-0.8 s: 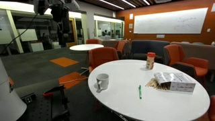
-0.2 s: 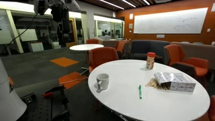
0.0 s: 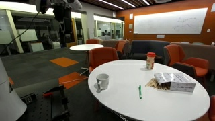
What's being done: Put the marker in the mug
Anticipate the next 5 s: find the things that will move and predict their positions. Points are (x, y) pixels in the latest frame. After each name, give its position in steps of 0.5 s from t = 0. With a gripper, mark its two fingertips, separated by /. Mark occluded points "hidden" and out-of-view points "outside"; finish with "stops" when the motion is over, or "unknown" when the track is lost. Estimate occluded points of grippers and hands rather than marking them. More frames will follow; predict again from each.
gripper: (68, 43)/(64, 44) (98, 43)/(86, 44) (125, 51)/(108, 52) (144, 72)/(127, 71) (147, 74)/(130, 73) (145, 74)/(129, 73) (149, 80)/(134, 79) (148, 83)/(134, 82) (145, 87)/(133, 85) (144, 89)/(137, 88) (141, 88)/(141, 88)

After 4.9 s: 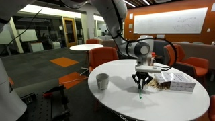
green marker: (140, 92) (134, 86) (128, 80) (122, 74) (114, 70) (106, 65) (100, 63) (101, 67) (102, 71) (103, 74) (102, 76)
gripper: (142, 89)/(140, 89) (140, 87)/(140, 87) (135, 78)/(134, 78) (120, 70)/(120, 70) (112, 65)/(112, 65) (105, 61)/(105, 61) (97, 58)/(97, 58) (100, 65)/(100, 65) (102, 69)/(102, 69) (103, 71)/(103, 71) (107, 71)/(103, 72)

